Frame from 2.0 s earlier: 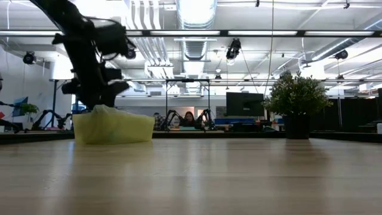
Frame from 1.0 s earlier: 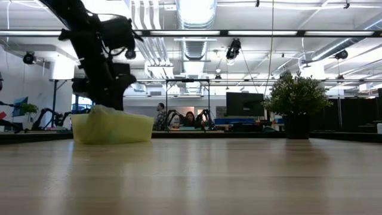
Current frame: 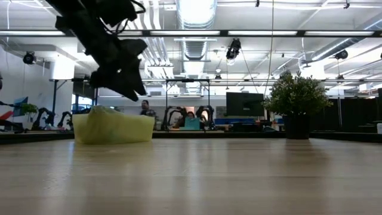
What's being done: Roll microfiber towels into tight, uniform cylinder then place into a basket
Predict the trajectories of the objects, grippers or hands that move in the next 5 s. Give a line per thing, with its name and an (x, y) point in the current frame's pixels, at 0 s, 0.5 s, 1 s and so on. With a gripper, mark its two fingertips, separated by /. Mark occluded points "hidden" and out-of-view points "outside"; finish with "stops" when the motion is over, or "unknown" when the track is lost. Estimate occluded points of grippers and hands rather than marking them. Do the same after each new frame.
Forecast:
yellow basket: (113, 128) (105, 128) (97, 128) (90, 128) (83, 128) (76, 128) (82, 128) stops
pale rolled microfiber towel: (106, 124) (98, 124) (91, 124) (85, 124) (80, 125) (75, 125) (80, 125) stops
left gripper: (137, 101)/(145, 94) (133, 111)/(139, 106) (129, 122)/(133, 118) (110, 124)/(115, 120) (91, 126)/(96, 122) (72, 128)/(78, 124) (75, 127)/(82, 124) (84, 127)/(90, 124) (84, 108)/(92, 106) (90, 86)/(96, 83) (99, 85)/(102, 82)
right gripper: outside outside outside outside outside outside outside outside (354, 92)/(356, 97) (306, 100)/(308, 104) (262, 88)/(264, 92)

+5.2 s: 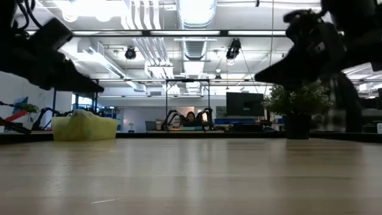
left gripper: (102, 92)/(104, 89) (116, 77)/(118, 74) (115, 74)/(116, 71) (98, 52)/(97, 53) (98, 57)/(98, 59) stops
right gripper: (254, 76)/(255, 80) (268, 89)/(269, 93) (275, 88)/(276, 91) (278, 73)/(279, 76) (275, 67)/(277, 71) (284, 59)/(285, 63) (294, 52)/(294, 55) (295, 52)/(295, 56) (294, 56)/(295, 59) stops

